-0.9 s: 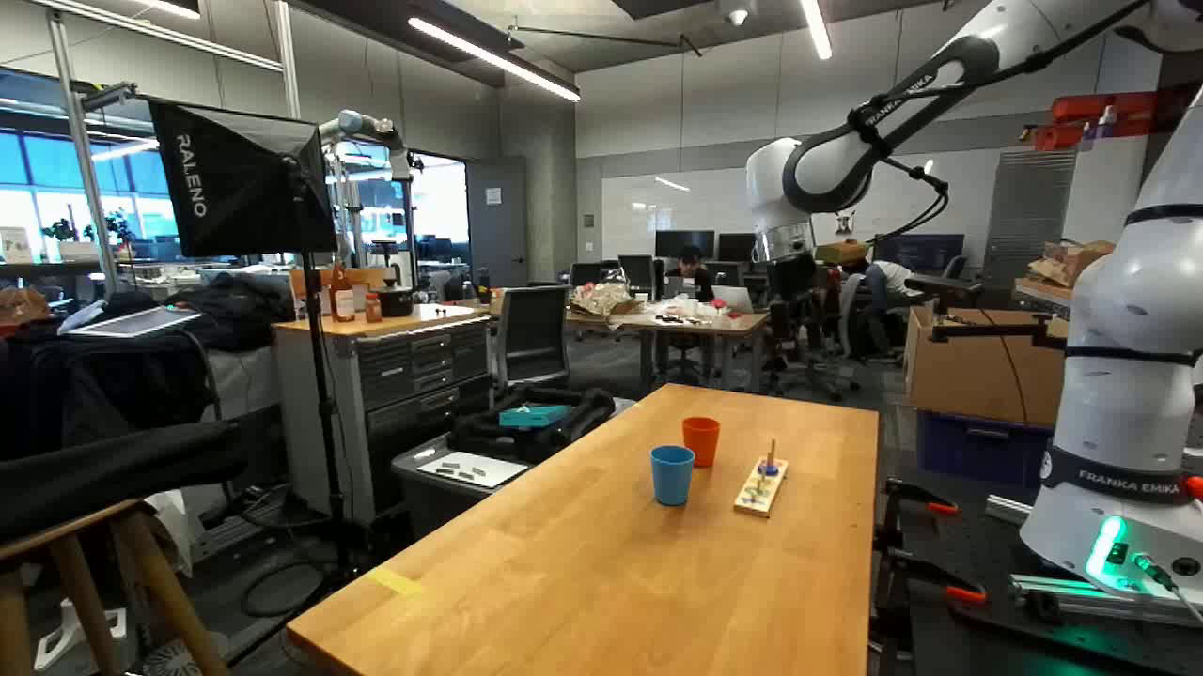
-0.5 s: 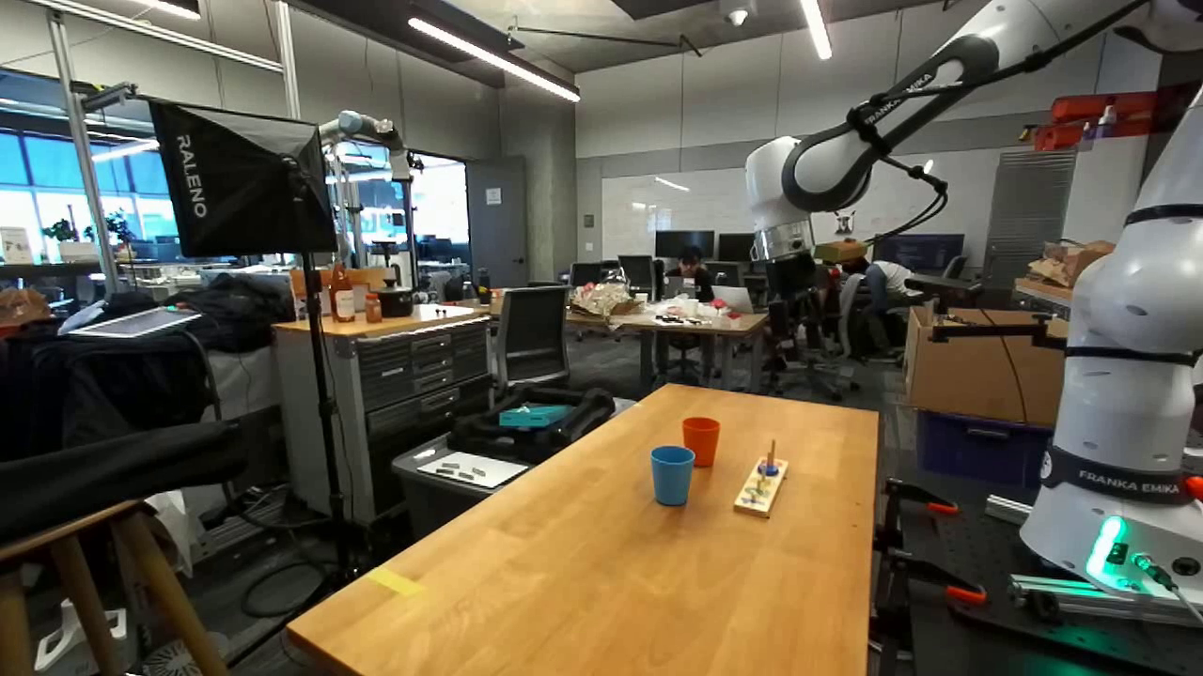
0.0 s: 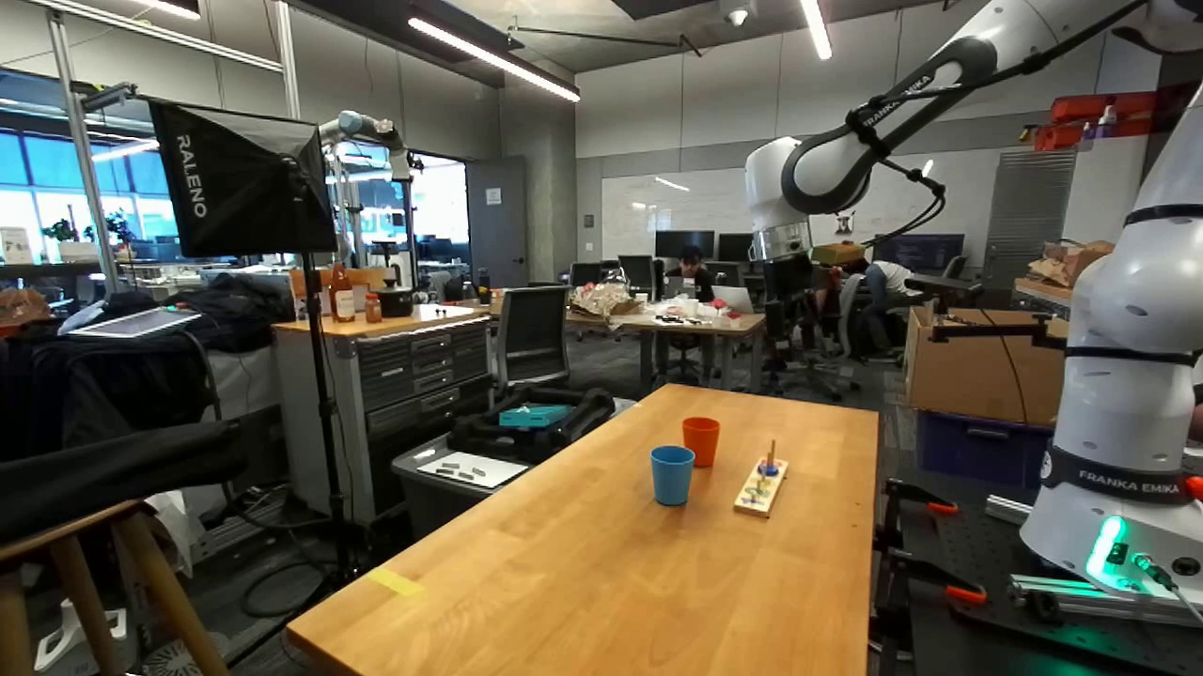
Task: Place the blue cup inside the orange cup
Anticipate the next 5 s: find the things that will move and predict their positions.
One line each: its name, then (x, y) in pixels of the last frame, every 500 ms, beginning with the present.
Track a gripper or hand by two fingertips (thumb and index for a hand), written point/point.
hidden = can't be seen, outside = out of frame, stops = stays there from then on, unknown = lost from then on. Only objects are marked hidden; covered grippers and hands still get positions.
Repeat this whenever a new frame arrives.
blue cup: (671, 475) (671, 475) (671, 475) (671, 475) (673, 475) (673, 472) (657, 448) (666, 413) (676, 391) (686, 408) (697, 425)
human hand: outside (1013, 340)/(1004, 349) (1003, 345)/(992, 356) (991, 351)/(979, 363) (981, 361)/(970, 372) (991, 349)/(979, 360) (1019, 340)/(1009, 347) outside outside outside outside
gripper: (809, 349)/(790, 361) (737, 374)/(717, 385) (694, 420)/(674, 435) (672, 444)/(651, 459) (669, 467)/(657, 477) (667, 481)/(666, 483) (645, 451)/(644, 452) (644, 401)/(642, 402) (673, 392)/(672, 393) (689, 400)/(687, 401) (701, 411)/(699, 413)

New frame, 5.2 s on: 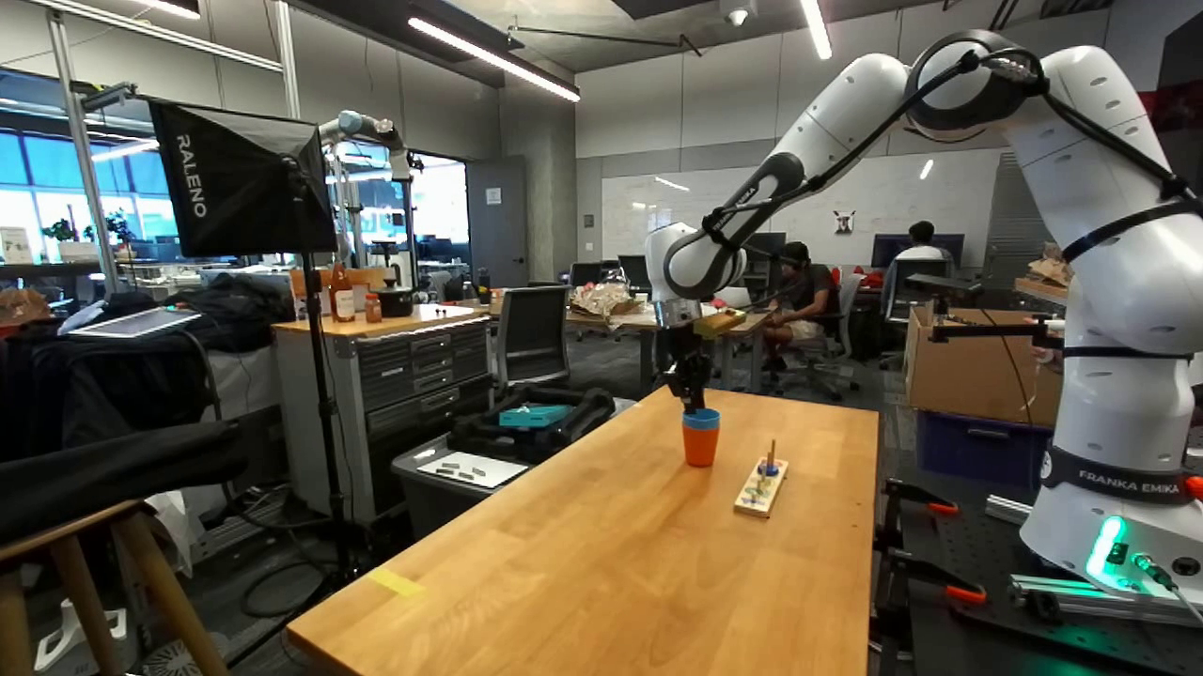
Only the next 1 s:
gripper: (700, 408)/(693, 413) (670, 379)/(651, 389) (655, 360)/(640, 367)

